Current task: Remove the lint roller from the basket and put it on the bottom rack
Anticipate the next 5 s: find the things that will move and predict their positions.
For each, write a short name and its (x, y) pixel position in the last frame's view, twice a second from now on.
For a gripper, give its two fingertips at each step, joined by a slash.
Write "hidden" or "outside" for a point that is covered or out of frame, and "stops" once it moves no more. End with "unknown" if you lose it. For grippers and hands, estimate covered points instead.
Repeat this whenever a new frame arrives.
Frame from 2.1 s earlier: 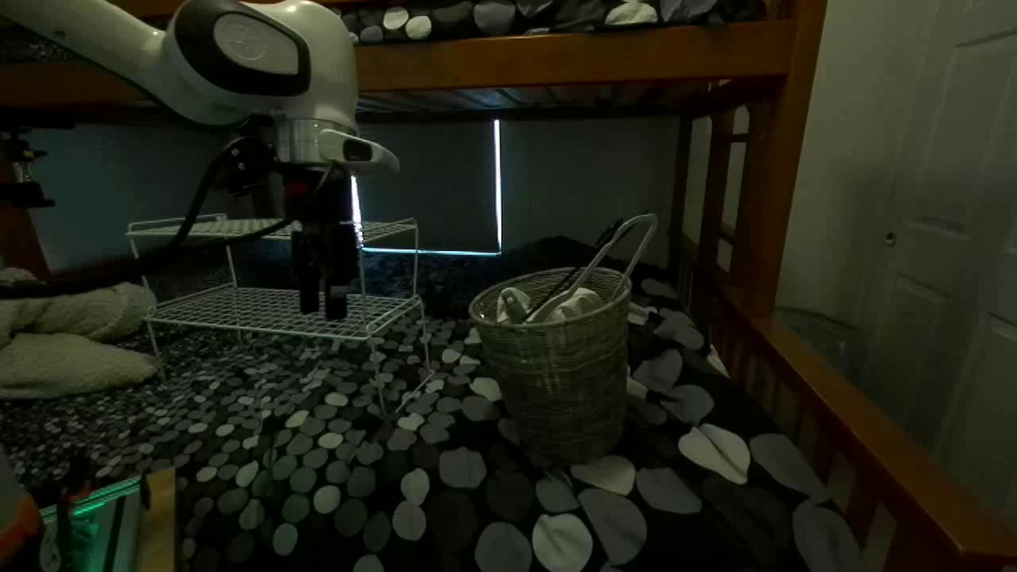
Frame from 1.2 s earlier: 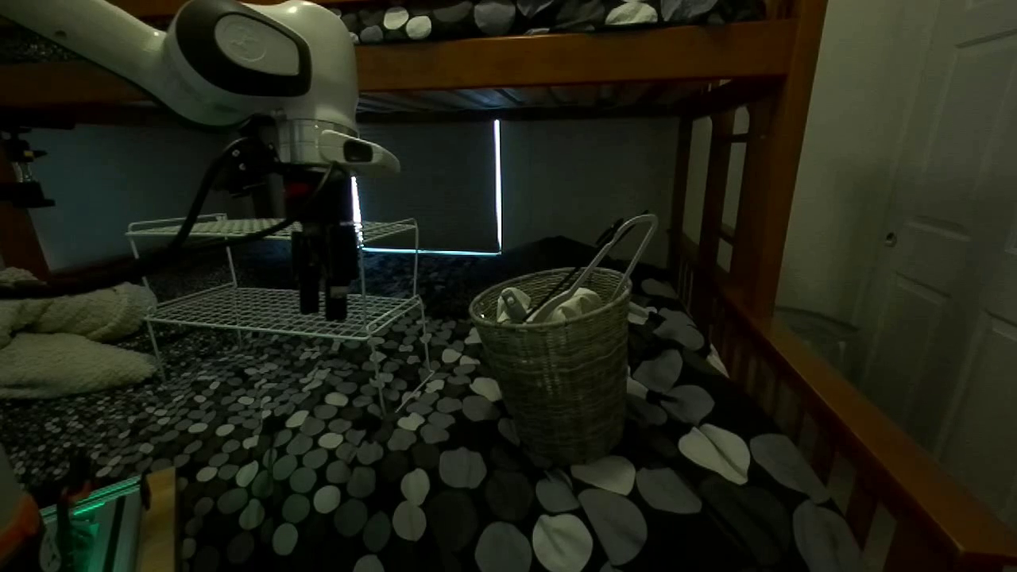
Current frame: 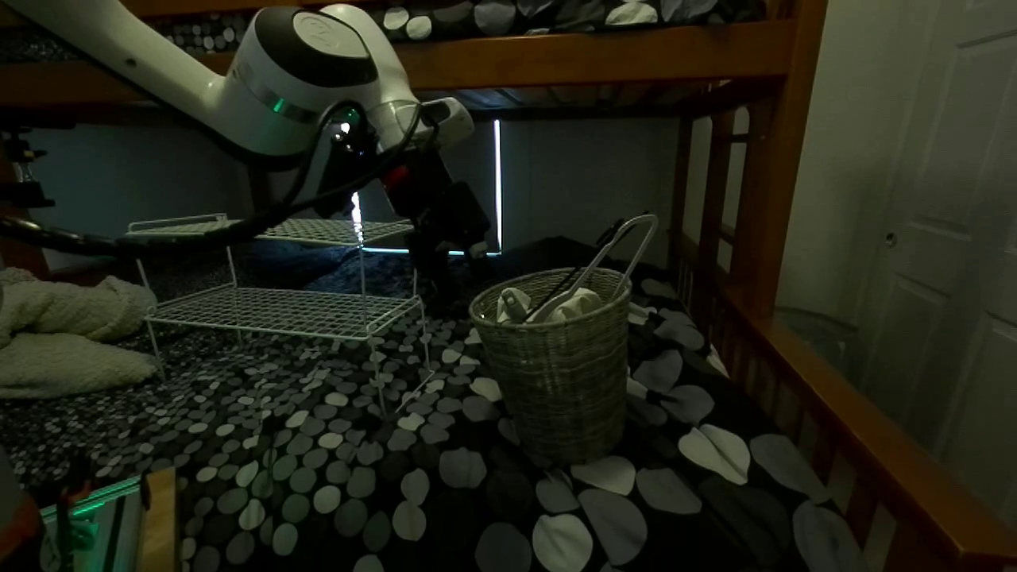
lint roller: (537, 351) (537, 351) (537, 351) (537, 351) (537, 351) (537, 351) (537, 351) (537, 351) (541, 329) (548, 289) (553, 254)
black hanger: (574, 280) (574, 280) (574, 280) (574, 280) (574, 280) (574, 280) (574, 280) (574, 280) (575, 275) (577, 267) (609, 259)
white cloth: (551, 326) (551, 326) (551, 326) (551, 326) (551, 326) (551, 326) (551, 326) (551, 326) (551, 321) (550, 314) (548, 304)
gripper: (489, 278)/(456, 300) (488, 263)/(460, 282) (495, 211)/(474, 224) (514, 262)/(491, 269) (511, 274)/(489, 278) (513, 278)/(500, 278) (511, 292)/(499, 290) (515, 296)/(507, 293) (515, 295)/(511, 293) (527, 236)/(523, 234) (538, 188)/(532, 186)

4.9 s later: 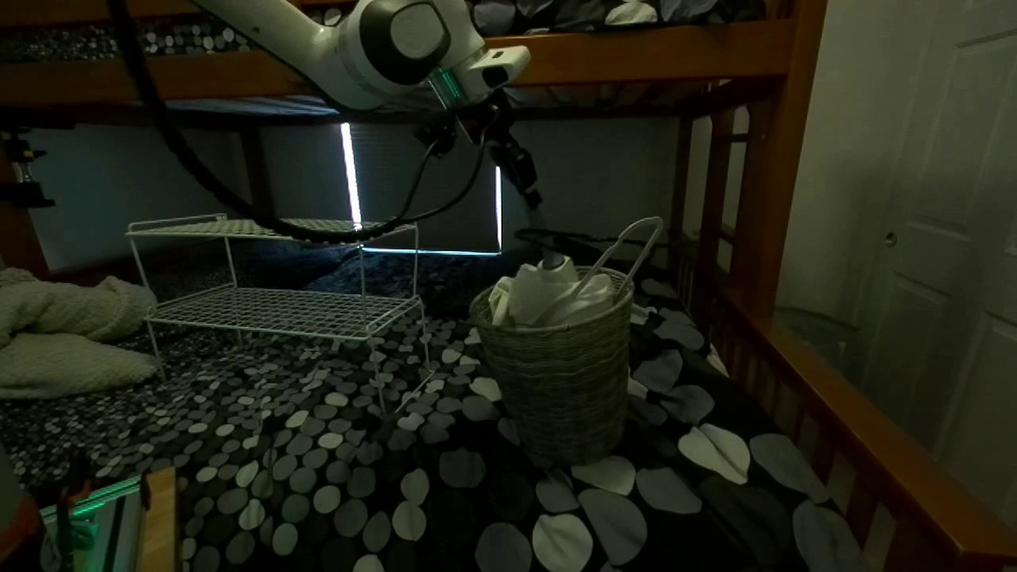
lint roller: (555, 265) (549, 220) (553, 159) (492, 167) (456, 205) (426, 251) (425, 245) (427, 235) (424, 231) (412, 244) (400, 258)
black hanger: (593, 246) (650, 297) (679, 362) (687, 360) stops
gripper: (536, 204)/(532, 201) (532, 158)/(525, 156) (528, 92)/(520, 92) (467, 104)/(459, 103) (443, 165)/(436, 162) (424, 205)/(417, 197) (439, 245)/(433, 237) (445, 191)/(439, 181) (443, 200)/(437, 190) (437, 220)/(432, 210) (443, 241)/(438, 232)

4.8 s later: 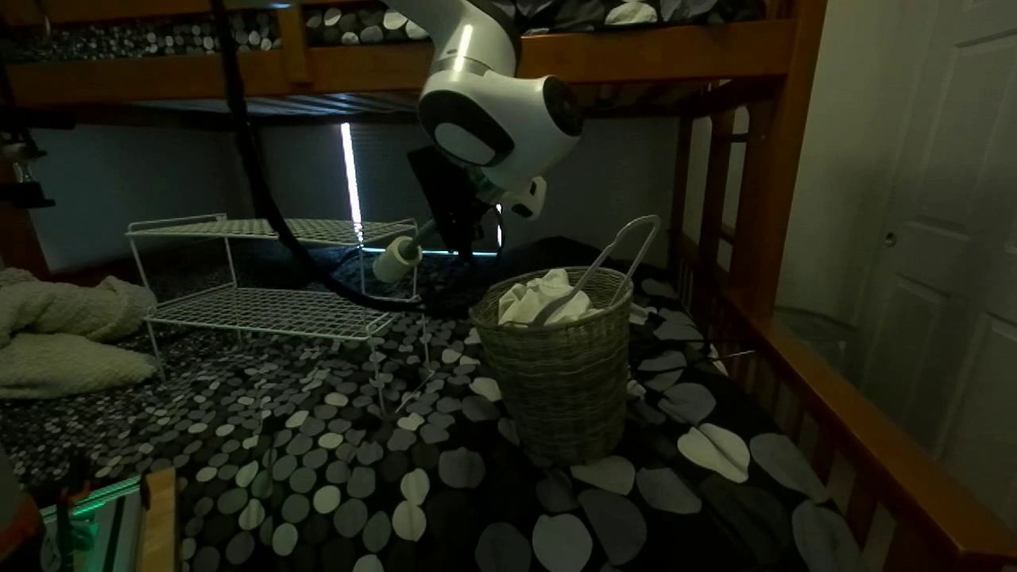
lint roller: (405, 253) (393, 267) (368, 271) (354, 278) (342, 282) (331, 284) (317, 283) (315, 283) (317, 291) (319, 301) (327, 304)
gripper: (439, 230)/(434, 220) (436, 247)/(431, 238) (415, 245)/(410, 236) (403, 253)/(399, 244) (385, 259)/(380, 251) (388, 263)/(384, 254) (376, 267)/(373, 258) (375, 261)/(372, 252) (373, 277)/(372, 268) (380, 291)/(380, 283) (388, 305)/(388, 287)

